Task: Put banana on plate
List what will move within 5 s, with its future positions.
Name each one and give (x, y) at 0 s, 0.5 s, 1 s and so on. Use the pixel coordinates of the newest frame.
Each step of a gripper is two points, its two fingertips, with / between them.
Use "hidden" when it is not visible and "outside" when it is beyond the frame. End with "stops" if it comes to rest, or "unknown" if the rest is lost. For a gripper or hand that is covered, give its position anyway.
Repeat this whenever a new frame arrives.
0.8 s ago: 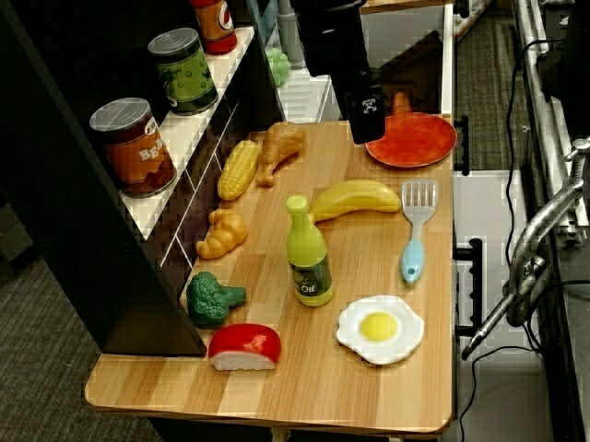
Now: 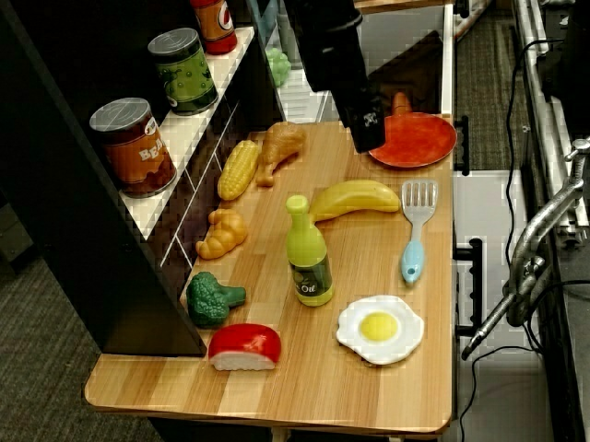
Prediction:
yellow toy banana: (354, 198) (354, 198) (354, 198) (354, 198) (355, 201) (357, 205) (364, 187) (373, 162) (397, 144) (436, 137) (437, 134)
black robot gripper: (371, 148)/(360, 120) (351, 164)/(343, 134) (346, 178)/(340, 145) (345, 190)/(339, 156) (352, 208)/(345, 174) (356, 228)/(351, 193) (363, 211)/(357, 179) (370, 185)/(364, 157) (394, 165)/(388, 140) (433, 156)/(426, 131) (436, 147)/(428, 122)

